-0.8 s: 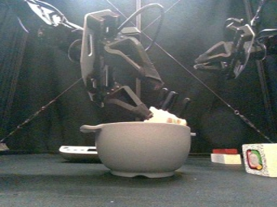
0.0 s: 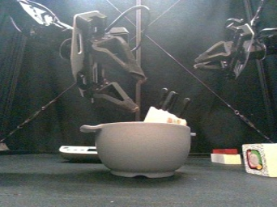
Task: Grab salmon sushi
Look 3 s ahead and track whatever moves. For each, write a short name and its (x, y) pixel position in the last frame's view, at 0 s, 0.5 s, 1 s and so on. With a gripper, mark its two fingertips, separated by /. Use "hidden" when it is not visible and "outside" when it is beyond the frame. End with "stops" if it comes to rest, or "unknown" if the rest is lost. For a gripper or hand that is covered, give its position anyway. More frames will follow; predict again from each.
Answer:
left gripper: (145, 80)/(138, 110) (117, 78)/(115, 99) (91, 73)/(95, 87) (80, 63)/(85, 77) (79, 64)/(84, 78) stops
right gripper: (195, 61)/(194, 67) (202, 83)/(204, 89) (209, 103)/(213, 108) (214, 114)/(220, 118) (217, 130)/(229, 134) (215, 146)/(233, 148) (217, 158)/(234, 156)

